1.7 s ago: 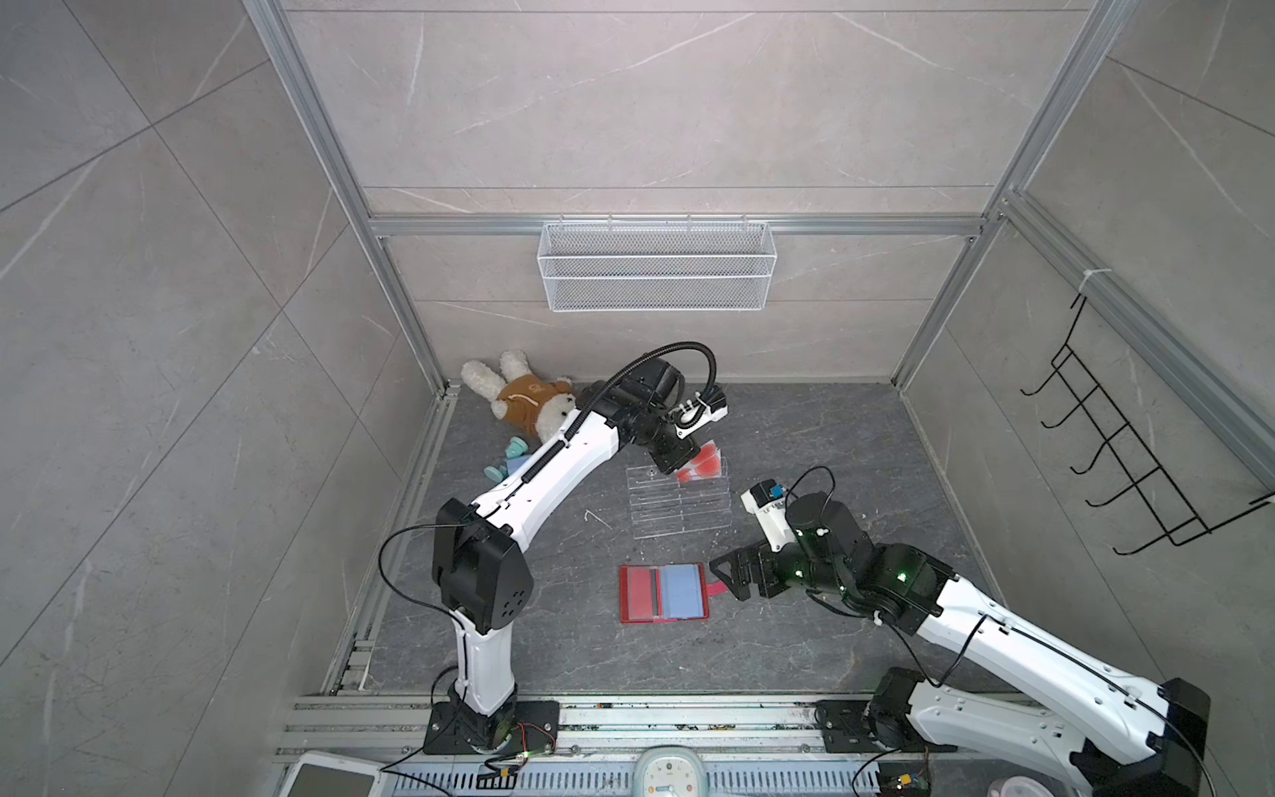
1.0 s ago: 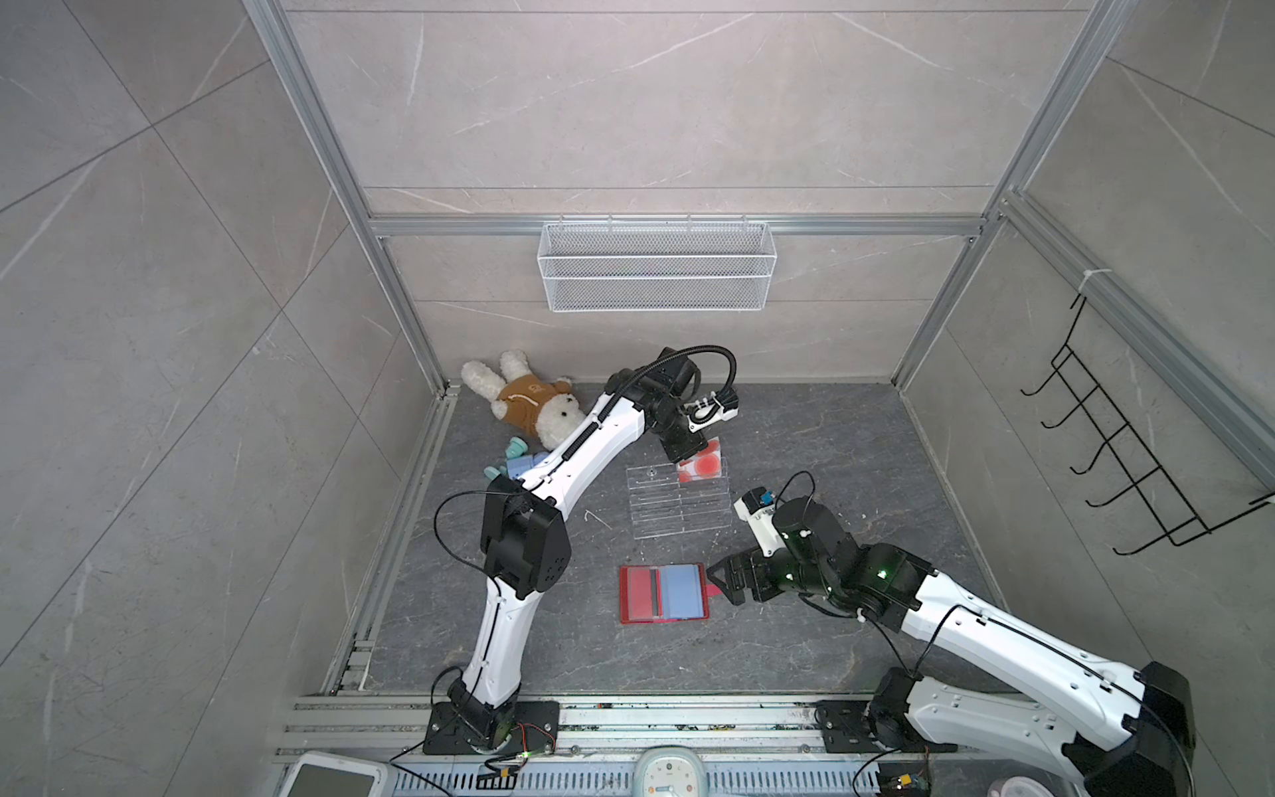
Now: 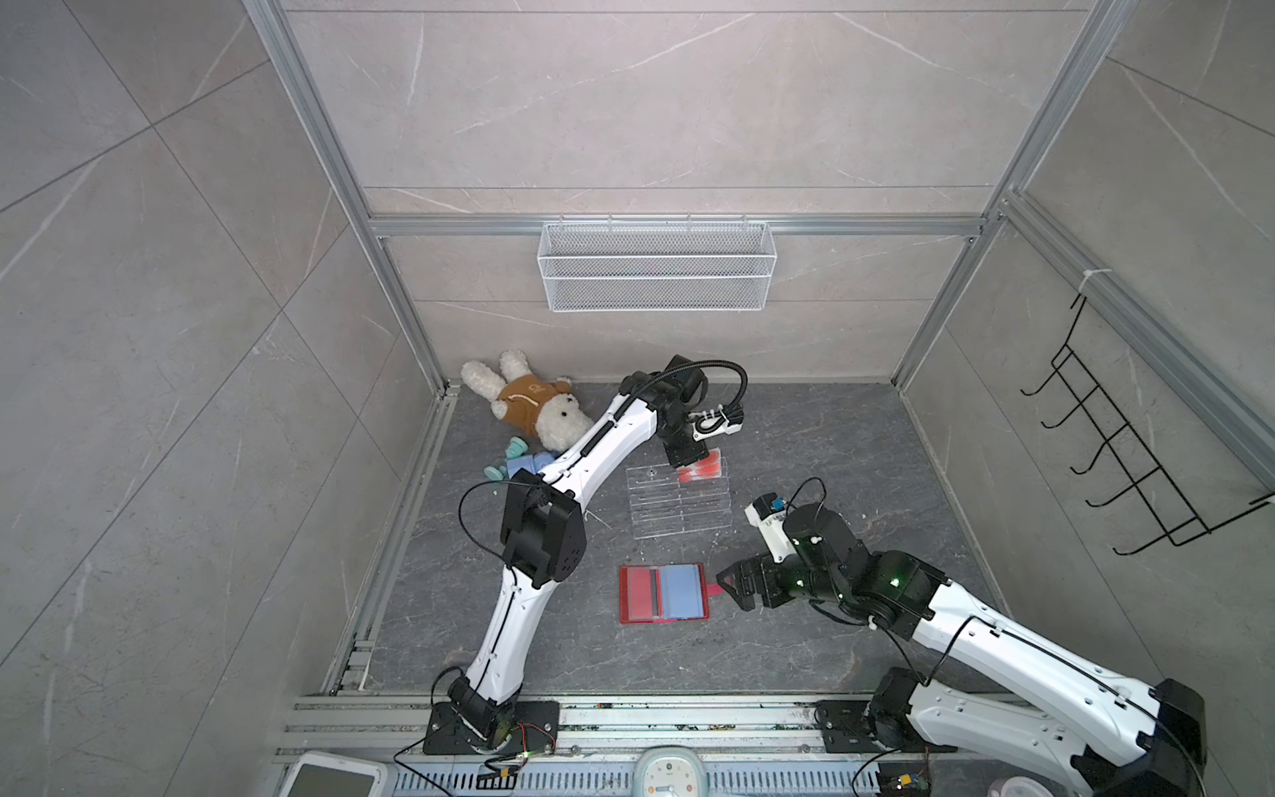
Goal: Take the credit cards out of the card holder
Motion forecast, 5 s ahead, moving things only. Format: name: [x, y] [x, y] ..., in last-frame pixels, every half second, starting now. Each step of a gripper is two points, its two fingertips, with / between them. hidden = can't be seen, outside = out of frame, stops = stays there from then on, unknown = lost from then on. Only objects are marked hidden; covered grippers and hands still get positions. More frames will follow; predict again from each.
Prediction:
robot's left gripper: [698, 455]/[699, 457] [698, 457]/[699, 459] [699, 460]/[700, 462] [698, 460]/[700, 463] [694, 450]/[696, 456] [684, 388]/[704, 413] [632, 392]/[675, 410] [574, 506]/[621, 503] [592, 584]/[625, 562] [606, 609]/[626, 585] [619, 602]/[633, 584]
robot's right gripper: [719, 579]/[761, 562] [726, 583]/[769, 568] [729, 583]/[772, 569] [730, 585]/[773, 572] [729, 587]/[771, 574] [728, 587]/[770, 575] [721, 577]/[760, 568] [694, 566]/[728, 561] [690, 579]/[699, 580] [680, 598]/[684, 599] [676, 599]/[680, 599]

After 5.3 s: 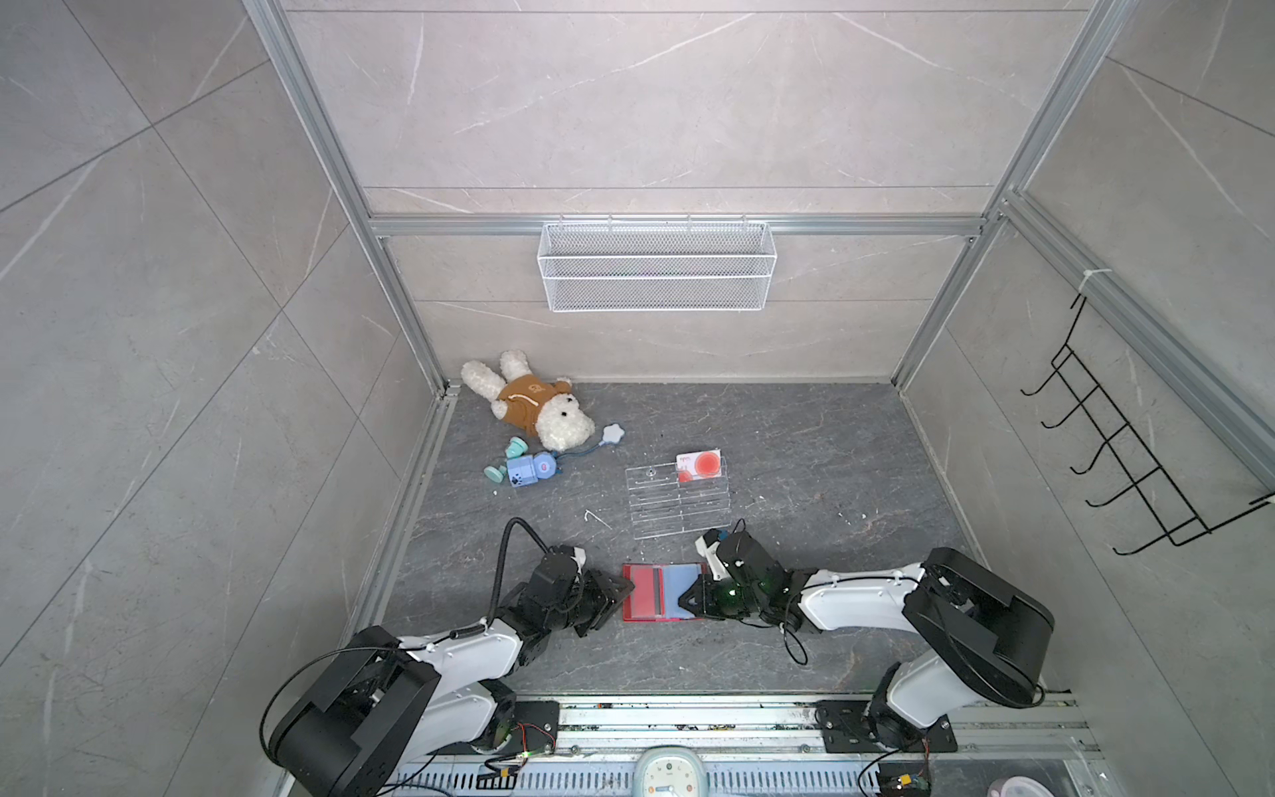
red and white credit card: [645, 592] [653, 588] [655, 588] [657, 588] [661, 586] [660, 586] [658, 586] [660, 585] [667, 584] [674, 585] [680, 588]
robot's left gripper: [623, 600]/[633, 586] [633, 592]/[637, 587] [639, 588]/[640, 588] [640, 589]/[641, 588] [647, 588]/[650, 585] [648, 590]/[649, 589] [645, 591]/[645, 590] [645, 587]/[646, 586] [654, 586]/[655, 586] [665, 585]/[666, 584] [650, 588]/[652, 588]
robot's right gripper: [678, 602]/[682, 603] [675, 600]/[678, 600] [675, 601]/[678, 601] [677, 601]/[681, 602] [677, 601]/[679, 601] [677, 601]/[679, 601] [679, 601]/[684, 602] [706, 597]/[712, 598] stops

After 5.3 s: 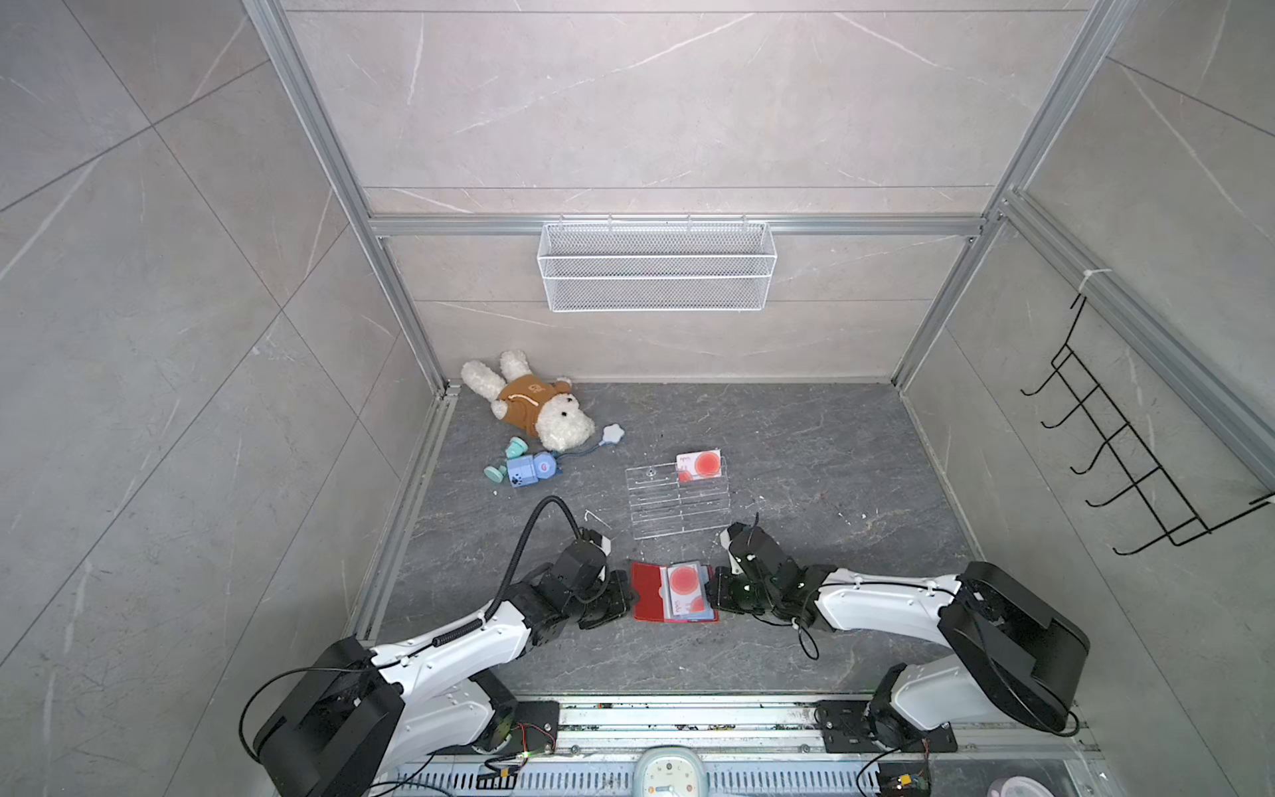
robot's left gripper: [634, 596]/[635, 596] [607, 597]/[630, 588] [637, 574]/[661, 560] [651, 594]/[669, 580] [653, 597]/[667, 585] [659, 595]/[665, 589] stops

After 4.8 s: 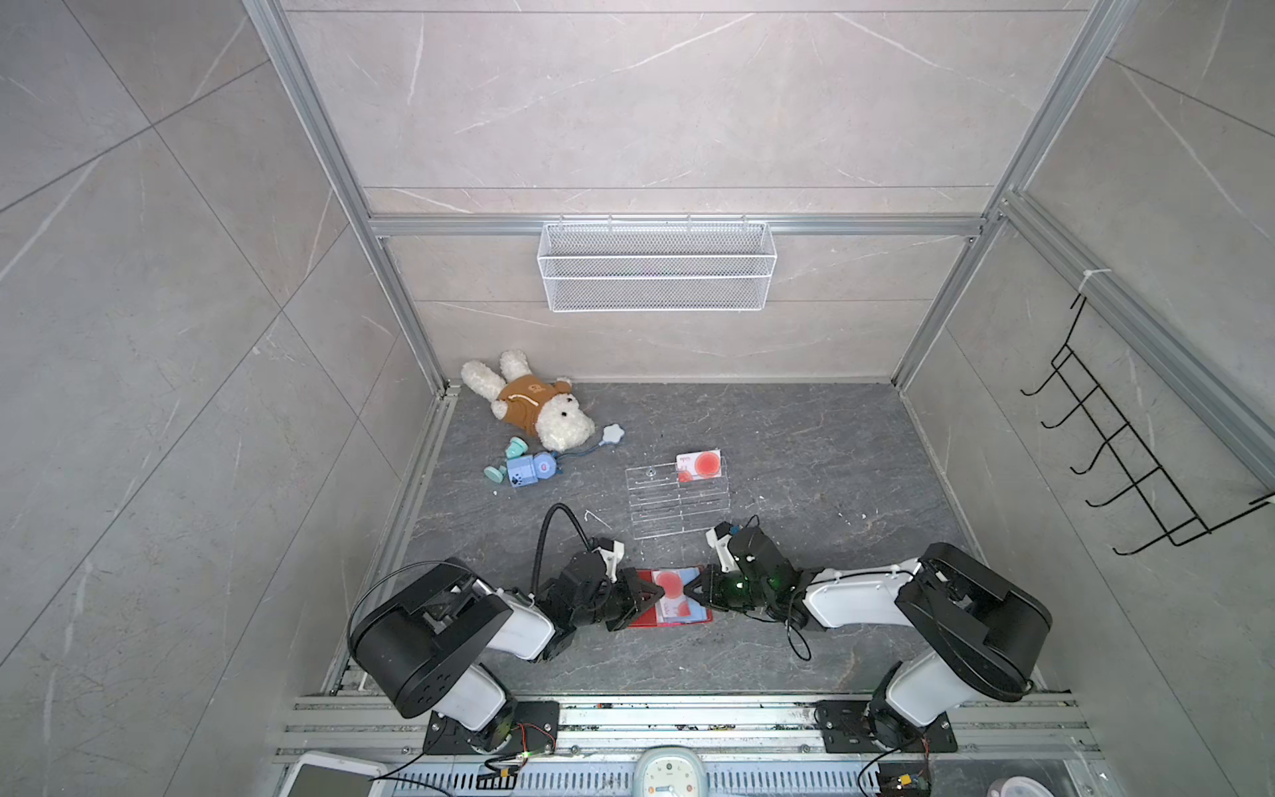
red and white credit card: [671, 596] [655, 594] [651, 586] [658, 562] [670, 537] [687, 515] [694, 504] [695, 499] [698, 489] [701, 475] [704, 463]
robot's left gripper: [662, 594]/[663, 593] [647, 593]/[648, 593] [646, 583]/[647, 583] [647, 569]/[649, 569] [668, 532]/[669, 532] [687, 511]/[688, 512] [693, 501]/[694, 502] [694, 494]/[694, 496] [694, 487]/[694, 489] [698, 472]/[699, 473] [703, 453]/[704, 455]
robot's right gripper: [685, 591]/[687, 592] [686, 592]/[688, 592] [688, 591]/[693, 592] [684, 579]/[717, 576] [701, 575]/[740, 557] [718, 575]/[759, 553] stops

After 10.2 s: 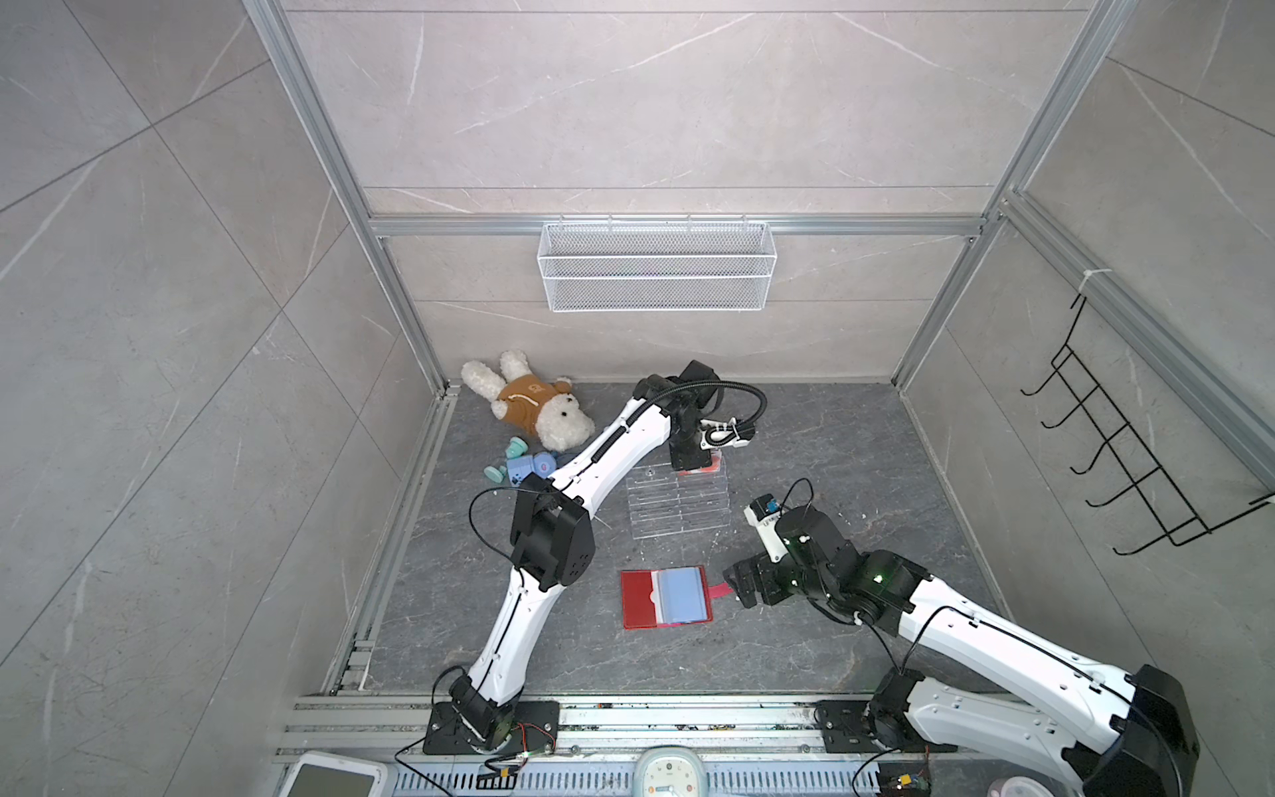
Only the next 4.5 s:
robot's left gripper: [699, 457]/[699, 459] [699, 455]/[699, 457] [698, 453]/[698, 454] [697, 459]/[697, 461] [700, 459]/[700, 462] [700, 450]/[701, 456] [699, 444]/[701, 454] [699, 430]/[702, 446] [679, 382]/[697, 409] [627, 366]/[671, 395]
robot's right gripper: [725, 575]/[769, 555] [725, 575]/[769, 555] [725, 576]/[769, 555] [725, 576]/[769, 555] [725, 577]/[769, 555] [724, 577]/[767, 555] [723, 578]/[766, 556] [723, 577]/[766, 556] [726, 572]/[770, 553] [740, 492]/[787, 499]

